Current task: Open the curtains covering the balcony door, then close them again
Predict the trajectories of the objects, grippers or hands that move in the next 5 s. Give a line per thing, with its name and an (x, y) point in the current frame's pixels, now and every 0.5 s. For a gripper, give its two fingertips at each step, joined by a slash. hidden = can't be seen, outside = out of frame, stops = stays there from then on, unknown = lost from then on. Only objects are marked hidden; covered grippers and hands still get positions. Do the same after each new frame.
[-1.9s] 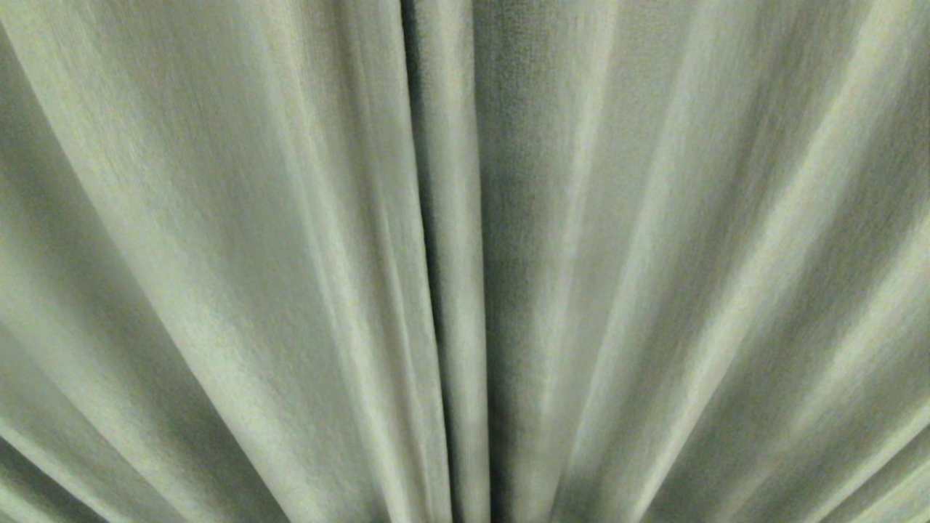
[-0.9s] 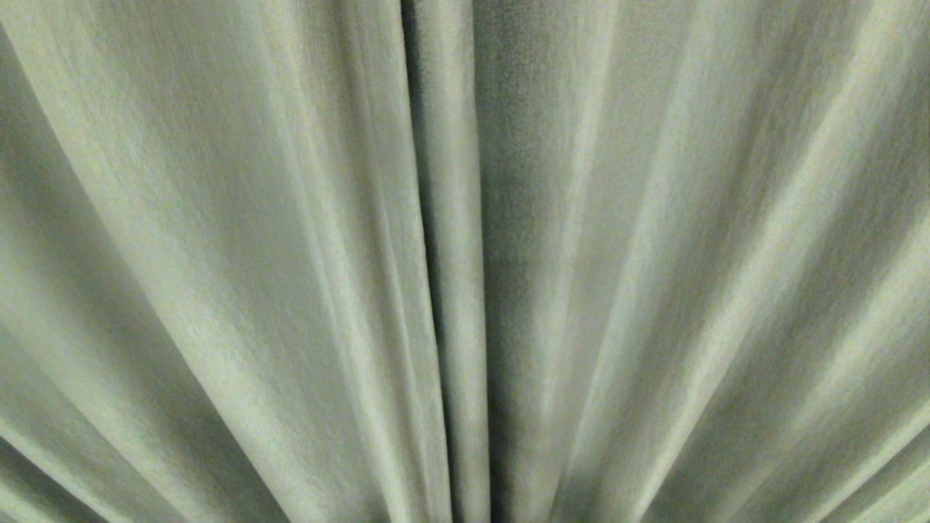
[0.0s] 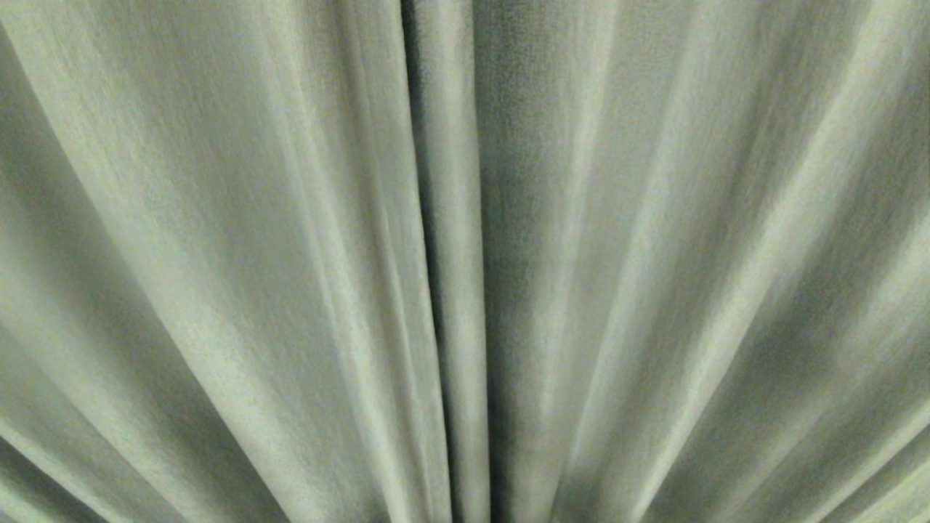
right gripper: outside outside (805, 208)/(863, 155) (770, 191)/(829, 152) (743, 166)/(804, 136) (721, 140)/(782, 117) (725, 133)/(757, 121) (754, 124)/(765, 119) (808, 111)/(814, 106) outside outside

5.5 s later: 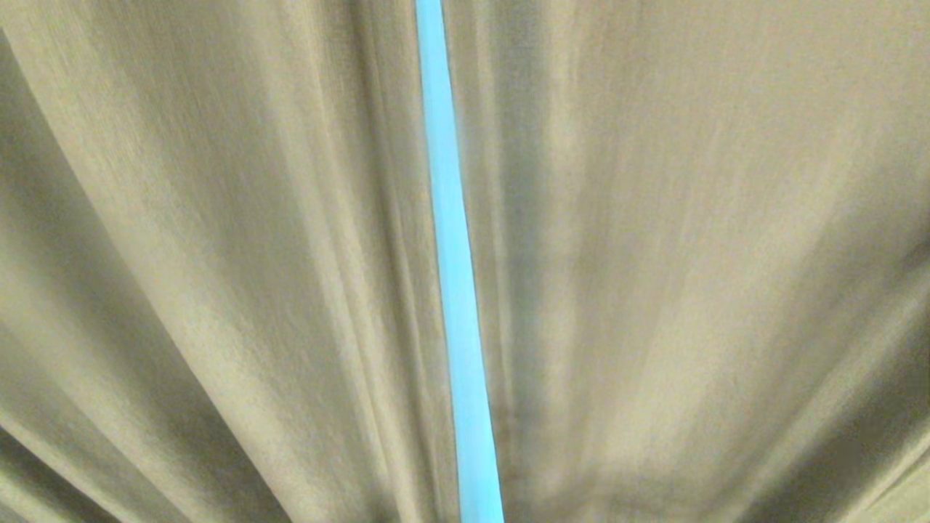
beige blackout curtain: (219, 266) (219, 266) (217, 266) (186, 275) (140, 298) (101, 332) (86, 398) (71, 435) (56, 461) (42, 480) (35, 488)
beige blackout curtain: (700, 256) (722, 257) (737, 260) (741, 264) (753, 271) (764, 277) (780, 289) (799, 300) (830, 327) (848, 383) (864, 437)

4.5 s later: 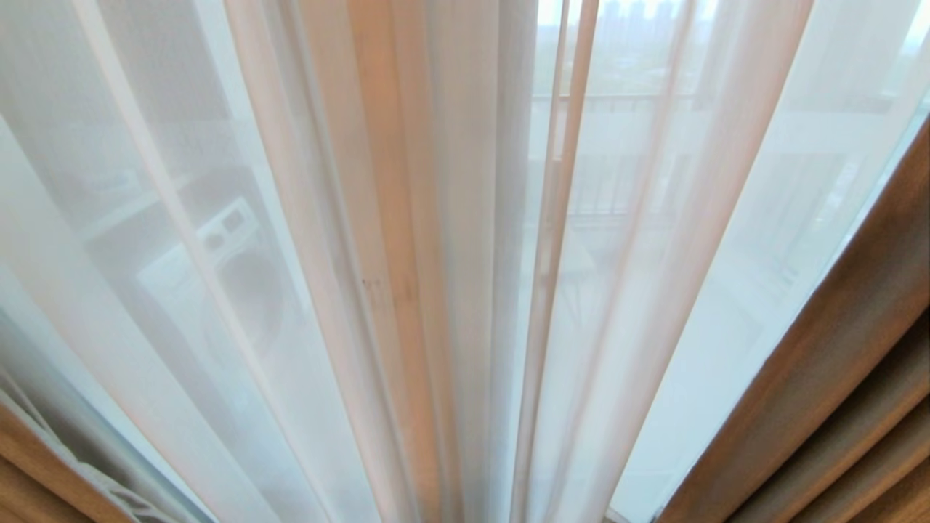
beige blackout curtain: (42, 479) (36, 487) (29, 497) (21, 503) (18, 505) (17, 506) (17, 507) (18, 507) (19, 506) (23, 503) (26, 501)
beige blackout curtain: (847, 379) (863, 435) (883, 469) (886, 477) (878, 470) (882, 476) (897, 492) (910, 504) stops

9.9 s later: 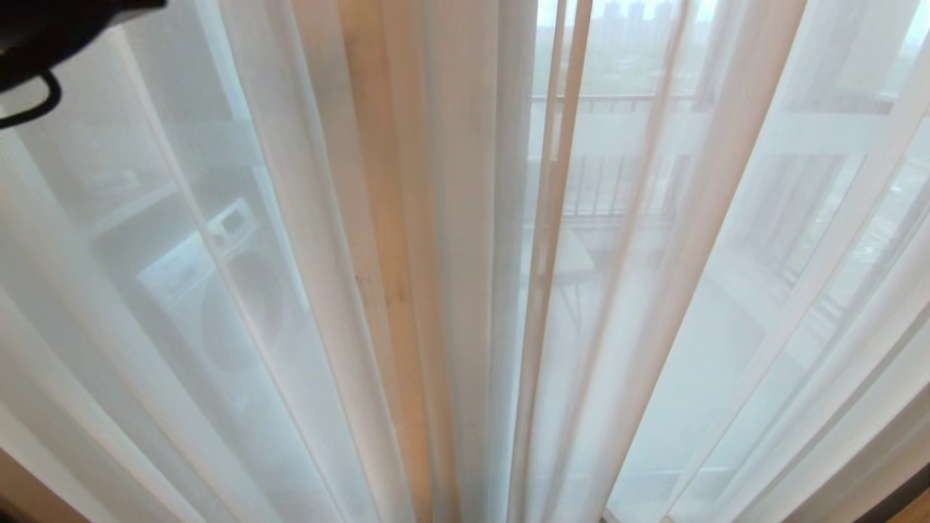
white sheer curtain: (218, 261) (218, 261) (216, 264) (210, 266) (203, 269) (193, 273) (185, 276) (186, 276) (189, 276) (190, 276) (182, 278)

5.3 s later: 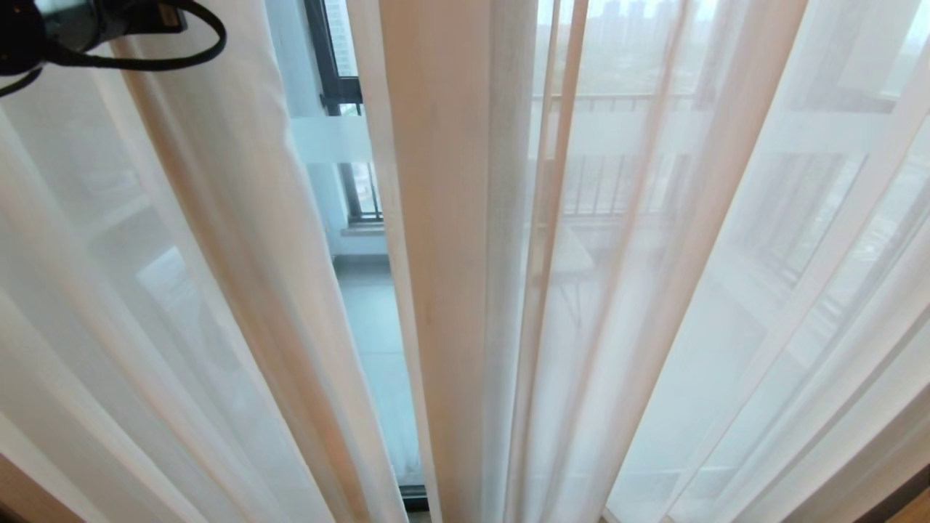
beige blackout curtain: (29, 498) (29, 498) (29, 498) (32, 496) (41, 487) (51, 474) (59, 464) stops
beige blackout curtain: (905, 503) (905, 503) (905, 503) (908, 505) (917, 512) (923, 517) hidden hidden hidden hidden hidden
white sheer curtain: (173, 280) (161, 283) (160, 283) (163, 283) (168, 283) (166, 283) (159, 282) (151, 283) (147, 284) (141, 288) (134, 291)
white sheer curtain: (657, 253) (662, 254) (664, 254) (675, 256) (705, 261) (742, 270) (774, 282) (801, 299) (831, 323) (850, 361) (853, 363)

